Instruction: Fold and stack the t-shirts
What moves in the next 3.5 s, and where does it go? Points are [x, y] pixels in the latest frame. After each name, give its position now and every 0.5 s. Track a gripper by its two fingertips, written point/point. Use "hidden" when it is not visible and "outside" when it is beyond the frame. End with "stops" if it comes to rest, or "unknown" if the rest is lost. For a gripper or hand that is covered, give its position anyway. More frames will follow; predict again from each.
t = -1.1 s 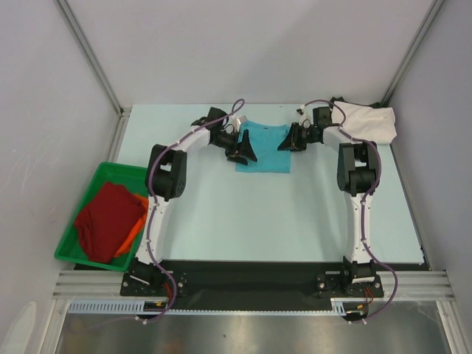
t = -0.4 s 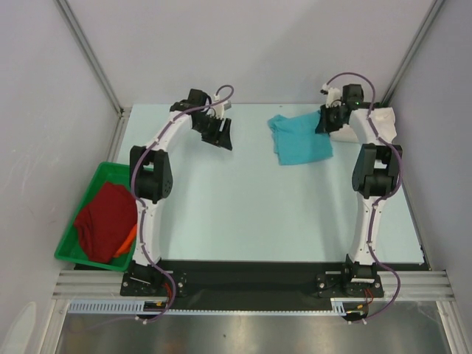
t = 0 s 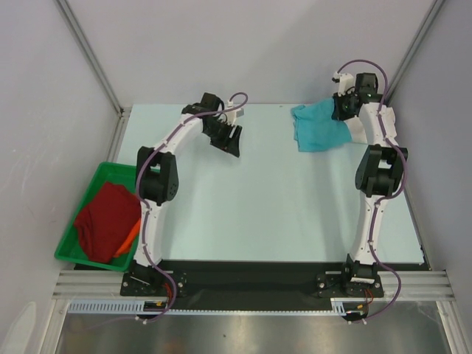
teal folded t-shirt: [320, 128] [337, 124] [347, 122] [353, 122] [357, 122] stops
robot's left gripper: [230, 152]/[239, 156] [239, 155]/[249, 160] [246, 158]/[255, 165] [246, 158]/[255, 165] [246, 158]/[256, 166] [242, 155]/[256, 165] [235, 115]/[254, 126] [191, 114]/[215, 120]
robot's right gripper: [335, 117]/[335, 117] [351, 115]/[351, 115] [365, 106]/[365, 106] [376, 105]/[376, 105] [375, 115]/[375, 115] [374, 109]/[396, 106] [298, 118]/[320, 115] [294, 137]/[317, 137]

